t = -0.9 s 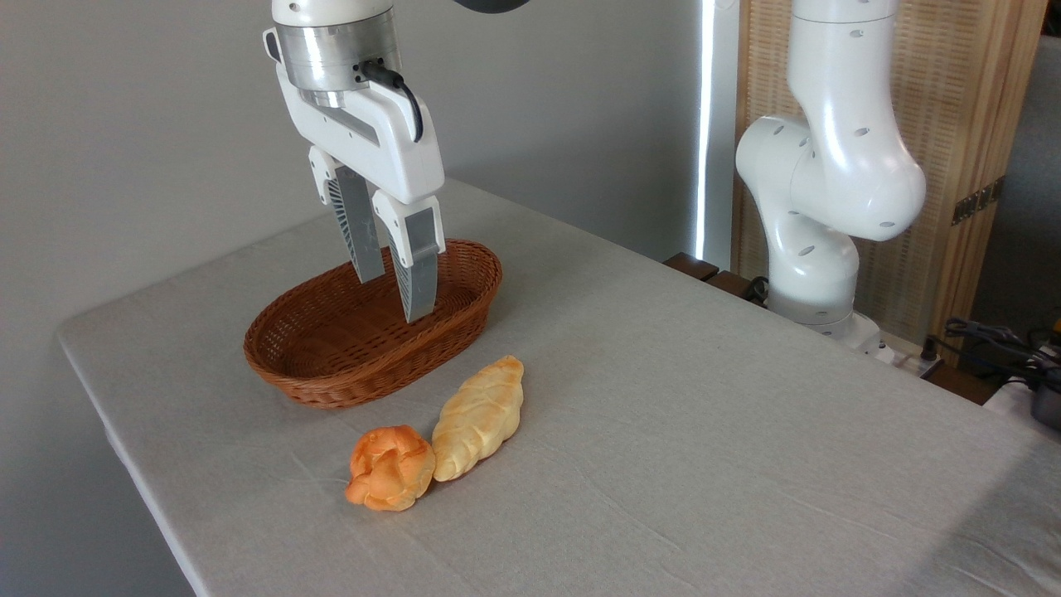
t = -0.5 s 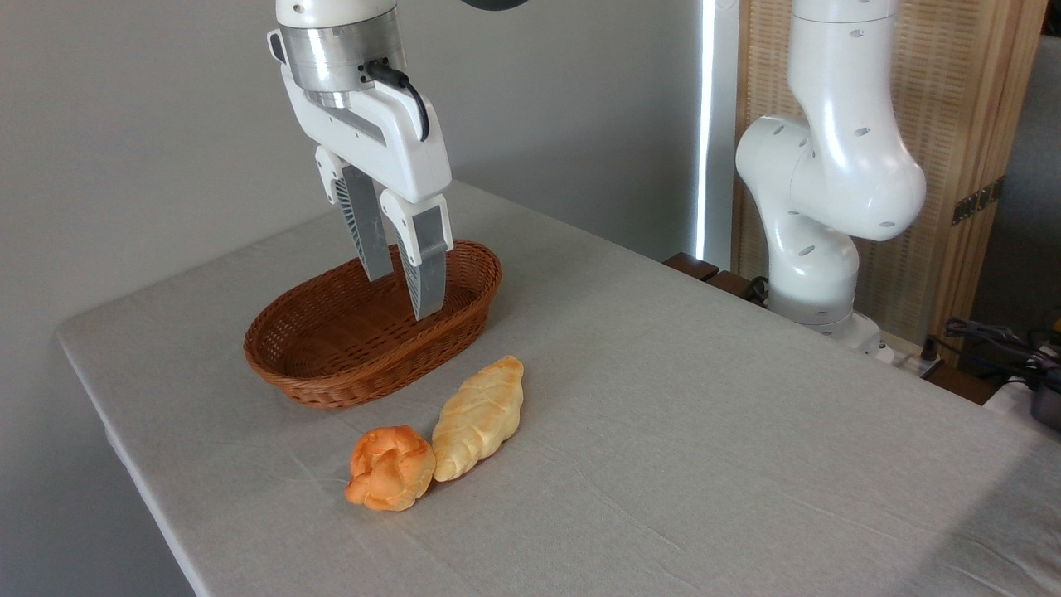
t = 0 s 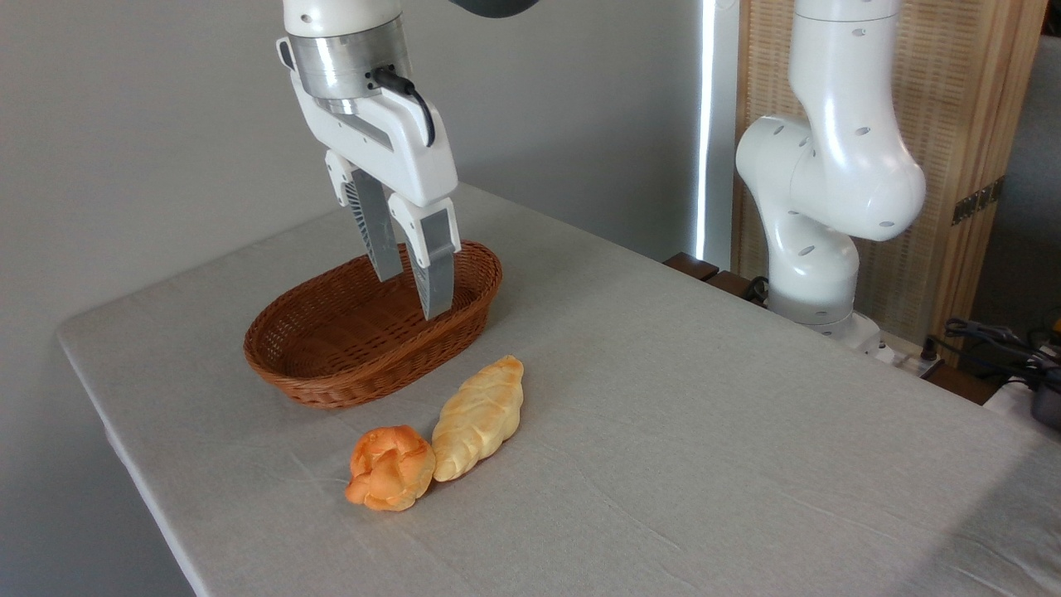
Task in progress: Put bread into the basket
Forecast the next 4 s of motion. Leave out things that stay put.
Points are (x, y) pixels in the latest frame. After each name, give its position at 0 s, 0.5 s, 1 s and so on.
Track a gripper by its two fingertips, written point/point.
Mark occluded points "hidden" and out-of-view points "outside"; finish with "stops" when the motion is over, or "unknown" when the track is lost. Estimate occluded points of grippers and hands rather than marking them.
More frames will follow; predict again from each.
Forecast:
round orange bread roll: (391, 468) (391, 468) (391, 468) (391, 472) (377, 451) (353, 412) (342, 381) (351, 365) (361, 348)
robot gripper: (390, 277)/(438, 317) (395, 315)/(439, 357) (367, 387)/(416, 433) (371, 432)/(418, 479) (365, 426)/(403, 465) (345, 389)/(374, 416) (336, 359)/(363, 382) (344, 342)/(378, 370) (352, 324)/(393, 358)

